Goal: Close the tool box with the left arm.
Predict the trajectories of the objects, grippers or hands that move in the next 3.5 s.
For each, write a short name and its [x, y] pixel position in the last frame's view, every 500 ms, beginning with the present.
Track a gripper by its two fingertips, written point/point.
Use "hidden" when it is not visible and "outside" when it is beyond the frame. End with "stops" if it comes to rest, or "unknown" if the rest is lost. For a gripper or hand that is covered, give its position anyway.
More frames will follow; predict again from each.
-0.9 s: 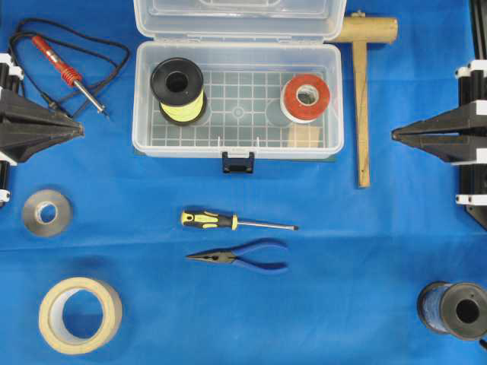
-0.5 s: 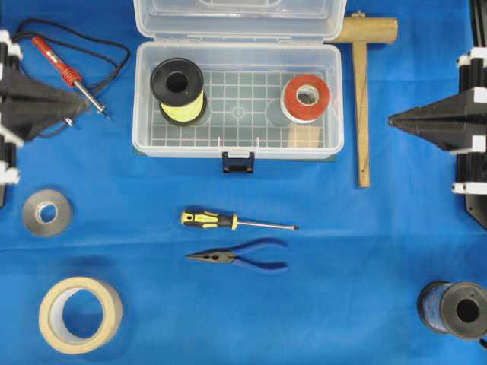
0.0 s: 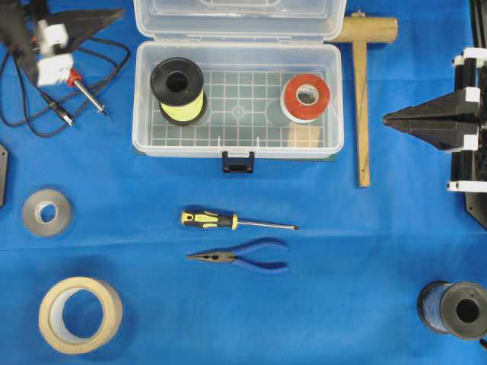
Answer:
translucent tool box lid: [240, 18] [240, 18] [240, 18] [240, 18] [242, 19] [250, 21] [246, 57] [240, 85]
robot's left gripper: outside/[123, 13] outside outside outside outside outside/[184, 57] [167, 63]/[172, 126] [151, 93]/[150, 159]
robot's right gripper: [412, 102]/[412, 91] [405, 107]/[405, 96] [399, 110]/[399, 99] [397, 109]/[396, 99] [396, 105]/[397, 95] stops

